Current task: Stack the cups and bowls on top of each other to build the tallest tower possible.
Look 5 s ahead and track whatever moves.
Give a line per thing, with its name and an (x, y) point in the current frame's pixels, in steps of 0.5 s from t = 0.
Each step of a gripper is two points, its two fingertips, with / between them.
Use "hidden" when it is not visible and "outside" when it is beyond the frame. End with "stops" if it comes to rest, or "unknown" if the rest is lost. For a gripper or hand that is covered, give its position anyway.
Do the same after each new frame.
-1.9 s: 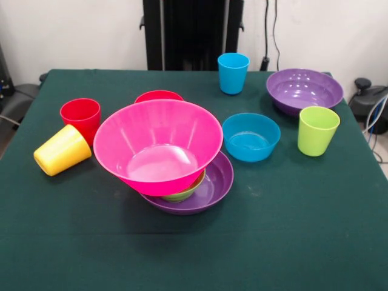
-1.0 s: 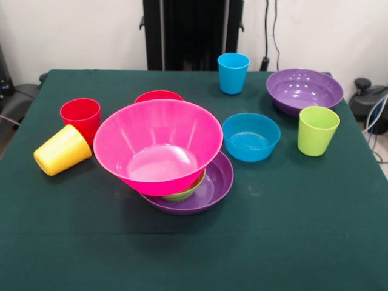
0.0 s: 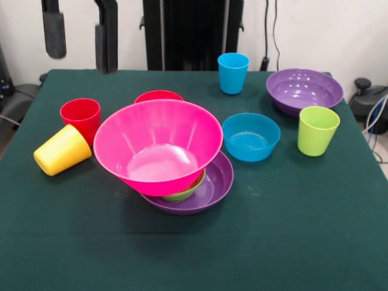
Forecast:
gripper: (97, 67)/(61, 55) (98, 111)/(64, 98) (101, 155)/(69, 141) (122, 189)/(93, 175) (134, 206)/(107, 192) (177, 192)/(145, 179) (269, 128)/(230, 114) (335, 83)/(290, 70) (353, 43)/(313, 35) (323, 49)/(294, 42) (300, 83)/(275, 75)

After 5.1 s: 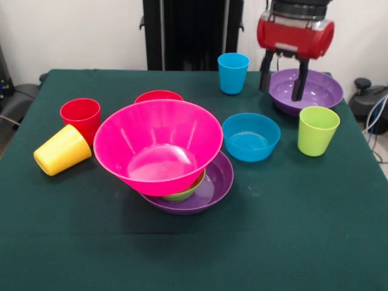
gripper: (293, 99)/(269, 92) (279, 126)/(257, 120) (293, 131)/(271, 127) (323, 131)/(300, 130) (340, 122)/(316, 122) (329, 122)/(307, 122) (328, 123)/(306, 124) (326, 123)/(304, 124) (321, 124)/(300, 125) (317, 124)/(296, 125) (316, 123)/(296, 124)

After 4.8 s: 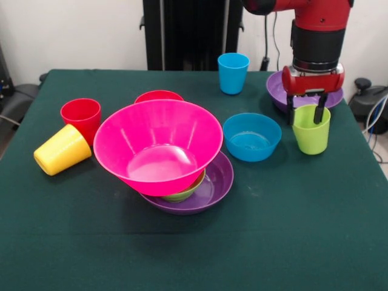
green cup: (312, 129) (318, 130) (321, 131) (321, 132) (318, 131) (312, 129) (309, 129) (310, 129) (314, 131) (321, 132) (321, 132)
gripper: (316, 124)/(295, 125) (318, 122)/(297, 124) (329, 117)/(308, 119) (331, 114)/(310, 116) (329, 116)/(309, 118) (317, 115)/(298, 116) (312, 115)/(293, 117) (312, 115)/(293, 116) (313, 114)/(293, 115) (306, 106)/(286, 107) (305, 103)/(285, 103)

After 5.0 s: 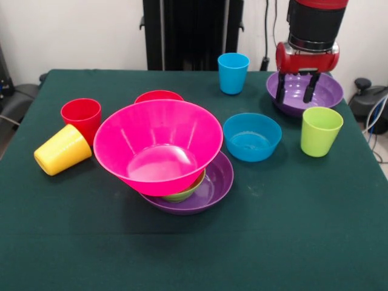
green cup: (321, 132) (321, 132) (321, 131) (314, 125) (305, 123) (310, 128) (316, 132) (316, 134) (317, 132) (317, 130) (318, 127)
blue bowl: (252, 137) (252, 137) (252, 137) (252, 137) (252, 137) (252, 137) (250, 137) (244, 137) (238, 136) stops
gripper: (305, 103)/(285, 103) (311, 106)/(291, 107) (320, 111)/(301, 113) (311, 115)/(293, 117) (297, 121)/(280, 122) (282, 130)/(282, 130) (296, 140)/(296, 140) (280, 142)/(280, 142) (257, 127)/(257, 127) (276, 123)/(274, 123) (293, 122)/(271, 122)

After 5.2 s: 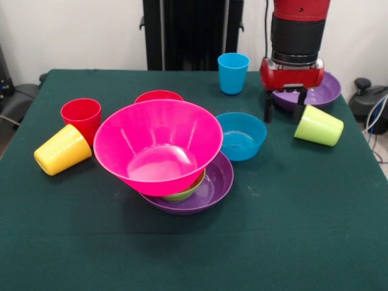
gripper: (295, 122)/(274, 122) (294, 124)/(275, 125) (275, 120)/(258, 120) (256, 110)/(239, 108) (253, 108)/(234, 104) (259, 115)/(239, 112) (256, 119)/(236, 116) (254, 122)/(234, 120) (257, 132)/(237, 131) (256, 134)/(236, 132) (275, 136)/(255, 135)

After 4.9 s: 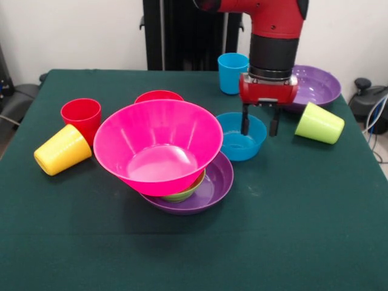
blue bowl: (238, 136) (238, 136) (238, 136) (238, 136) (237, 138) (236, 138) (231, 134) (219, 116) (219, 88) (239, 49) hidden
large pink bowl: (158, 147) (158, 147) (158, 147) (158, 147) (158, 147) (158, 147) (158, 147) (156, 148) (143, 149) (135, 150) (134, 150)
small green bowl: (177, 176) (177, 176) (177, 176) (177, 176) (177, 176) (177, 176) (177, 177) (175, 178) (171, 178) stops
gripper: (269, 136)/(248, 135) (291, 136)/(269, 136) (287, 136)/(267, 135) (265, 128)/(246, 125) (252, 138)/(234, 135) (251, 139)/(250, 139) (249, 141)/(249, 141) (243, 133)/(243, 133) (244, 101)/(244, 101) (274, 71)/(274, 71) outside

